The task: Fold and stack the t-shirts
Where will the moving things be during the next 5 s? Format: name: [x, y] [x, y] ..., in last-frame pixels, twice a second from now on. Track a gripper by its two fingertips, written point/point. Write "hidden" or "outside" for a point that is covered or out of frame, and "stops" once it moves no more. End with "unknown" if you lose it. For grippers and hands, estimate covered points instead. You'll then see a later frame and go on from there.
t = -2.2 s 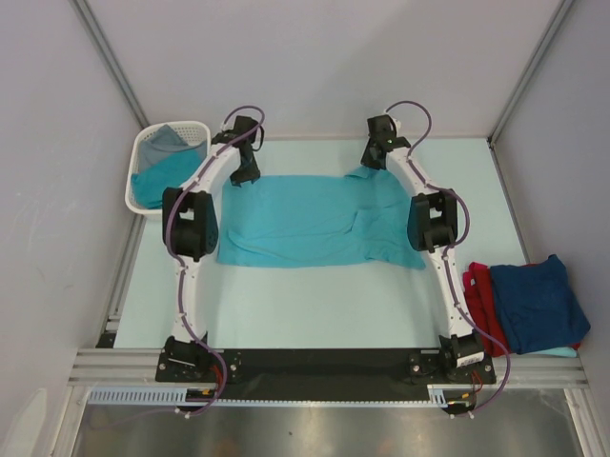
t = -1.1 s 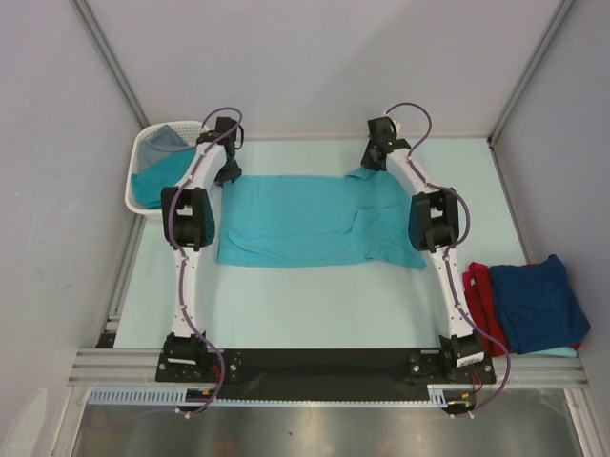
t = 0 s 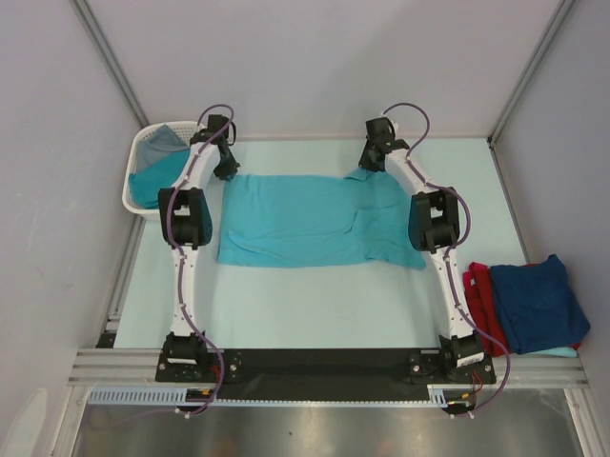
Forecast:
turquoise t-shirt: [322, 220] [322, 220] [323, 217] [323, 219] [324, 222] [326, 230] [326, 234] stops
robot's left gripper: [229, 179]/[231, 178] [228, 181]/[228, 181] [224, 168]/[224, 168] [224, 179]/[224, 179] [221, 188]/[221, 188] [220, 201]/[220, 201] [216, 211]/[216, 211] [216, 214]/[216, 214] [218, 218]/[218, 218] [218, 222]/[220, 221] [216, 209]/[234, 204]
robot's right gripper: [365, 168]/[365, 168] [366, 166]/[366, 166] [368, 158]/[368, 158] [373, 165]/[373, 165] [378, 169]/[378, 169] [389, 180]/[389, 180] [397, 197]/[397, 197] [396, 215]/[396, 215] [401, 226]/[401, 226] [401, 230]/[401, 230] [391, 215]/[405, 218]

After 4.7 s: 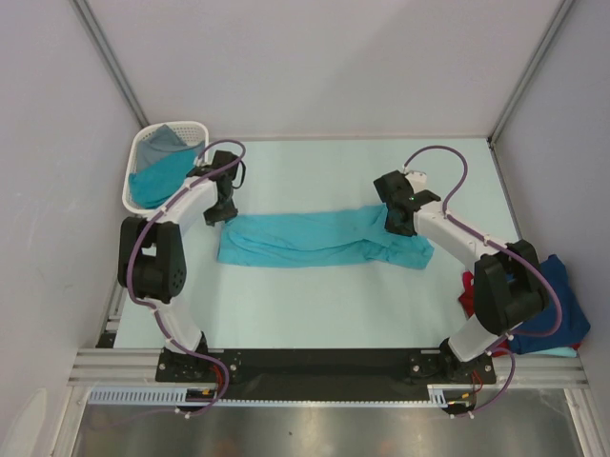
robot's left gripper: [214, 224]/[225, 221] [219, 203]/[235, 198] [247, 229]/[262, 226] [250, 230]/[264, 227] [251, 232]/[265, 230] [258, 245]/[271, 243] [262, 248]/[275, 247] [264, 250]/[276, 249] stops
robot's right gripper: [398, 229]/[404, 230] [391, 214]/[403, 217] [395, 211]/[406, 214] [390, 199]/[399, 201] [395, 200]/[404, 202] [396, 210]/[402, 212] [369, 211]/[375, 211] [383, 197]/[390, 198] [397, 196]/[405, 198] [385, 204]/[395, 205] [392, 213]/[392, 213]

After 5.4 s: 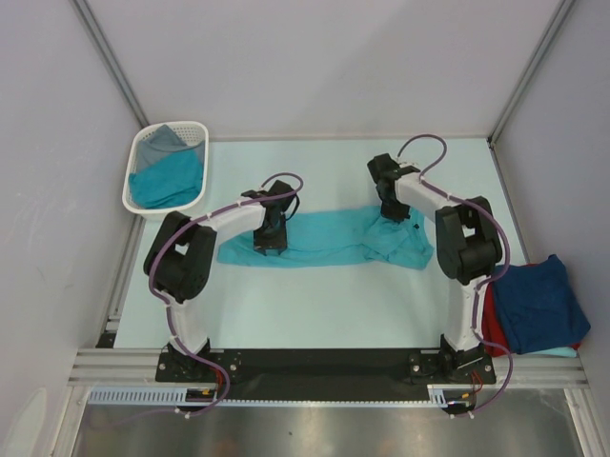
robot's right gripper: [400, 220]/[400, 220] [417, 222]/[417, 222] [396, 199]/[418, 205] [394, 203]/[394, 203] [385, 221]/[405, 225] [407, 244]/[425, 250] [401, 238]/[415, 243] [406, 241]/[411, 242] [403, 239]/[413, 242] [406, 243]/[415, 246] [407, 245]/[407, 245]

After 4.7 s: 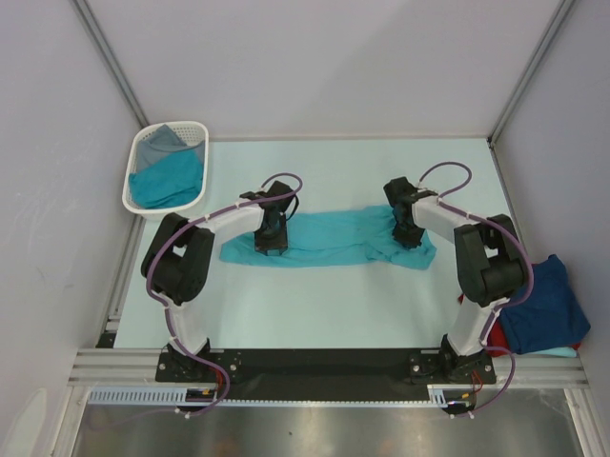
robot's left gripper: [268, 253]/[280, 252] [268, 253]/[280, 252] [270, 254]/[282, 253] [271, 255]/[283, 254] [271, 254]/[283, 254] [268, 252]/[281, 251] [269, 242]/[282, 241] [236, 226]/[249, 223] [235, 225]/[247, 221] [232, 230]/[246, 226] [248, 232]/[265, 228]
robot's right gripper: [407, 244]/[411, 246] [406, 244]/[406, 244] [408, 245]/[408, 245] [410, 263]/[410, 263] [383, 188]/[399, 193] [391, 220]/[391, 220] [396, 226]/[396, 226] [389, 220]/[389, 221] [380, 219]/[380, 220] [378, 215]/[392, 219] [383, 229]/[399, 234]

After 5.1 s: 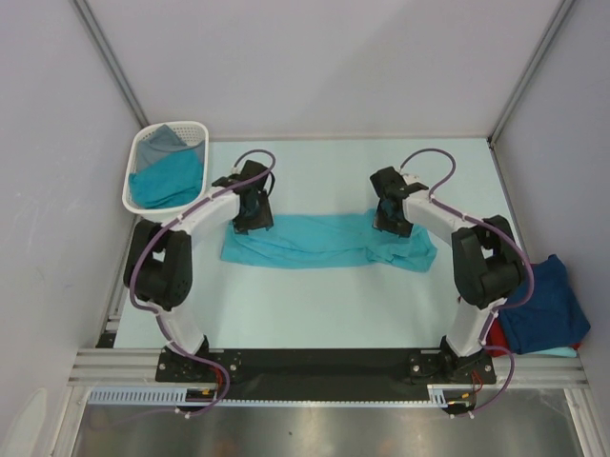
robot's left gripper: [248, 232]/[266, 229] [251, 243]/[268, 240] [256, 243]/[268, 241] [266, 241]/[266, 241] [266, 242]/[266, 242] [270, 261]/[270, 261] [287, 272]/[287, 272] [286, 272]/[286, 272] [286, 272]/[286, 272] [287, 270]/[287, 270] [286, 265]/[287, 265]
robot's right gripper: [383, 230]/[399, 234] [384, 236]/[401, 240] [385, 237]/[402, 242] [390, 239]/[391, 240] [392, 238]/[392, 238] [376, 201]/[376, 201] [365, 185]/[365, 185] [379, 204]/[379, 204] [386, 197]/[386, 197] [392, 207]/[394, 208] [385, 203]/[404, 208]

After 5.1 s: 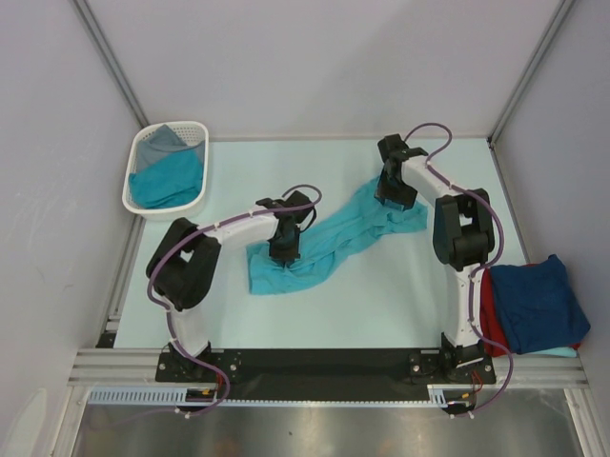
robot's left gripper: [286, 265]/[287, 265] [287, 265]/[287, 265] [287, 267]/[287, 267] [291, 269]/[291, 269] [312, 281]/[312, 281] [336, 283]/[336, 283] [340, 284]/[340, 284] [313, 240]/[332, 246] [282, 211]/[302, 211] [279, 239]/[297, 240] [284, 249]/[298, 250]
robot's right gripper: [385, 203]/[404, 209] [388, 209]/[396, 211] [391, 210]/[392, 210] [387, 204]/[388, 205] [361, 190]/[362, 190] [346, 188]/[347, 188] [340, 190]/[341, 190] [339, 165]/[366, 171] [365, 206]/[396, 211] [361, 254]/[395, 256] [361, 261]/[396, 263]

